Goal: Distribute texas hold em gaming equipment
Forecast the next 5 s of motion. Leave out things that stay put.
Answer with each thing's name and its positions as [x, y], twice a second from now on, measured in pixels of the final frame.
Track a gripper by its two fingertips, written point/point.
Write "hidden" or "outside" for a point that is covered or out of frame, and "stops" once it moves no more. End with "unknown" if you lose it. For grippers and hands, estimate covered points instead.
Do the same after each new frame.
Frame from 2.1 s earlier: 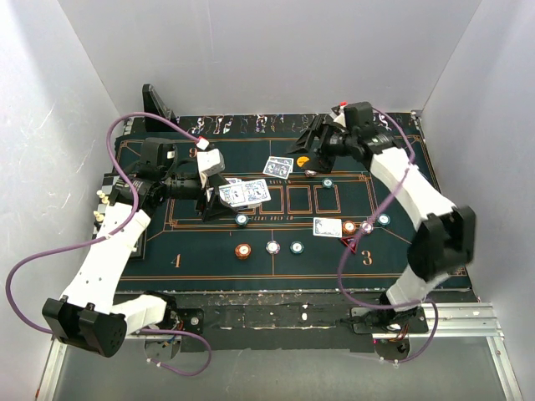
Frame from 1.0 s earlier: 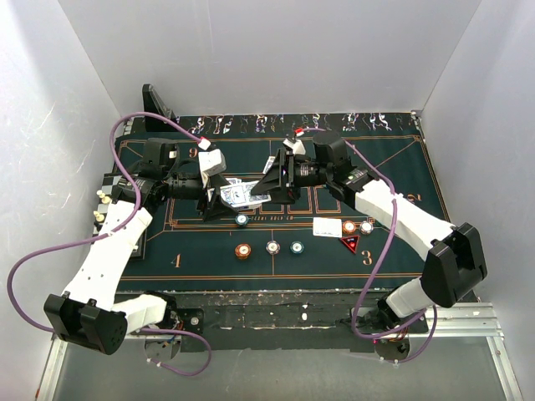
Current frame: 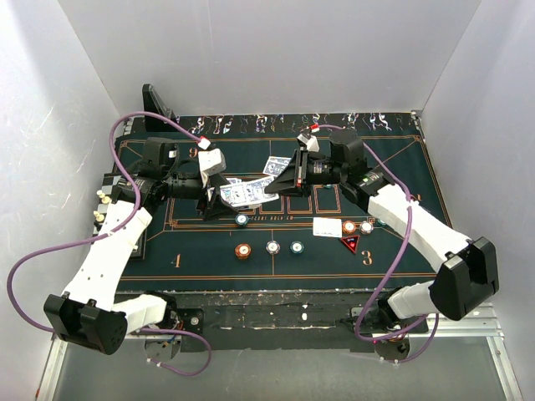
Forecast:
blue-backed playing card: [261, 190] [282, 188] [309, 195] [324, 215] [324, 221] [324, 226] stops
playing card with few red pips: [242, 194] [243, 194] [244, 193] [244, 193] [244, 193] [244, 194] [243, 197] [243, 199] [245, 199] [254, 198] [267, 193]
right gripper: [264, 190]/[267, 192] [288, 186]/[290, 189] [314, 194]/[317, 196] [326, 211]/[329, 214] [332, 210]/[339, 215] [327, 206]/[339, 214] [277, 187]/[291, 198] [249, 192]/[263, 201] [246, 196]/[252, 200] [256, 196]/[259, 198] [271, 191]/[273, 194]

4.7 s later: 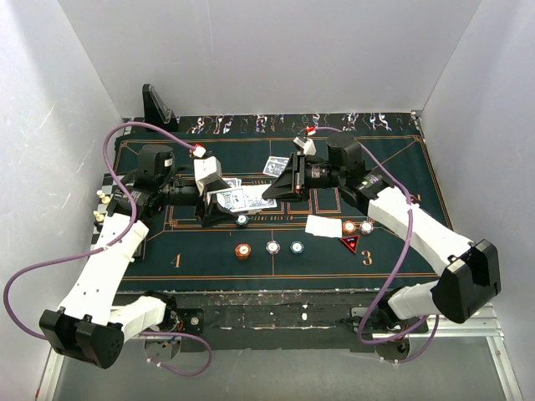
deck of blue-backed cards: [238, 200] [238, 200] [238, 200] [234, 197] [229, 193] [226, 192] [226, 192] [226, 192] [226, 191] stops
playing card with few red pips: [259, 197] [274, 190] [289, 183] hidden hidden hidden [278, 200] [278, 200] [278, 200] [275, 199] [269, 198]
playing card with many red pips: [240, 200] [241, 199] [241, 199] [238, 196] [232, 193] [229, 191] [229, 191] [229, 191] stops
left gripper: [232, 189]/[237, 216] [231, 189]/[236, 216] [231, 189]/[236, 216] [225, 187]/[232, 214] [218, 184]/[228, 211] [214, 183]/[225, 209] stops
right gripper: [262, 195]/[264, 198] [278, 188]/[281, 190] [295, 180]/[297, 182] [285, 180]/[288, 183] [268, 183]/[272, 185] [259, 193]/[265, 196] [260, 209]/[270, 208] [268, 204]/[284, 202] [287, 193]/[305, 196] [278, 195]/[295, 199] [274, 193]/[289, 198]

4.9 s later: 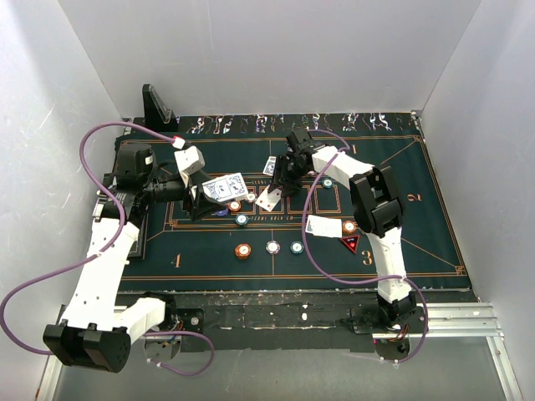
deck of blue-backed cards: [225, 188] [225, 186] [225, 185] [225, 185] [226, 192] [225, 199] [224, 200] [232, 199] [240, 200] stops
blue-backed playing card: [324, 226] [324, 226] [323, 231] [325, 248] stops
blue-backed playing card: [328, 227] [328, 227] [329, 230] [336, 244] stops
playing card with many red pips: [228, 187] [228, 185] [228, 185] [228, 185] [229, 191] [230, 197] [230, 199] [236, 198] [241, 199] stops
left gripper: [213, 180]/[226, 206] [213, 179]/[226, 205] [213, 178]/[226, 204] [213, 178]/[226, 204] [216, 183]/[227, 210] [217, 188]/[227, 216] [218, 189]/[228, 217] [226, 188]/[233, 214] [233, 187]/[236, 213] stops
right gripper: [270, 191]/[285, 196] [296, 201]/[312, 205] [308, 212]/[326, 217] [317, 225]/[336, 231] [293, 195]/[310, 202] [253, 183]/[268, 192] [237, 191]/[252, 201] [230, 190]/[249, 200] [228, 190]/[250, 201] [233, 190]/[254, 203] [234, 191]/[255, 202]

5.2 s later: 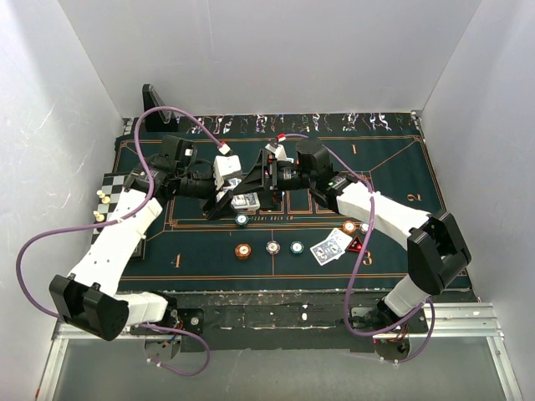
playing card with many red pips: [242, 199] [246, 200] [246, 198] [250, 196] [254, 195] [256, 195] [258, 195] [263, 194] [268, 192] [272, 191] [275, 189]
left gripper: [236, 187]/[235, 212] [236, 189]/[238, 216] [236, 187]/[241, 214] [236, 186]/[243, 214] stops
right gripper: [233, 191]/[255, 201] [249, 194]/[262, 205] [251, 198]/[258, 203] [258, 197]/[264, 202] [266, 194]/[273, 201] [261, 193]/[267, 198] [257, 195]/[259, 197] [265, 196]/[267, 198] [274, 197]/[276, 199] [282, 196]/[284, 199] [286, 194]/[289, 197]

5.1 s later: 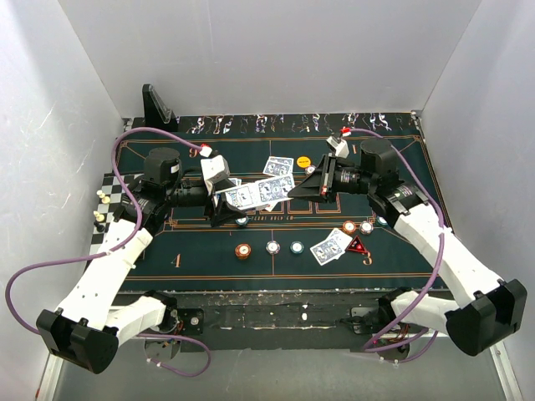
playing card with many red pips: [276, 189] [286, 174] [309, 168] hidden hidden hidden [284, 203] stops
right gripper: [288, 194]/[290, 196] [297, 180]/[299, 182] [316, 171]/[319, 174] [303, 179]/[306, 182] [280, 192]/[285, 194] [258, 204]/[264, 207] [258, 212]/[270, 213] [286, 203]/[302, 206] [301, 198]/[317, 201] [295, 197]/[308, 200] [292, 195]/[306, 198]

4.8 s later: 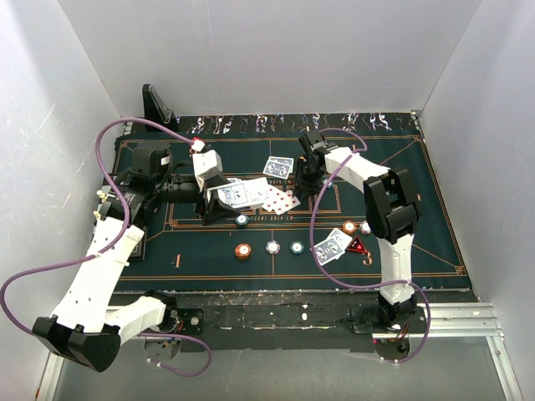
blue-backed playing card: [252, 192] [252, 190] [251, 190] [251, 190] [251, 191] [253, 191] [254, 190] [257, 188] [265, 183] [280, 175] [294, 166]
right gripper: [293, 195]/[307, 199] [290, 194]/[304, 197] [285, 192]/[299, 196] [280, 177]/[298, 182] [274, 175]/[291, 184] [259, 183]/[276, 194] [251, 190]/[260, 196] [257, 189]/[260, 191] [267, 184]/[269, 187] [285, 175]/[287, 177] [303, 165]/[305, 168]

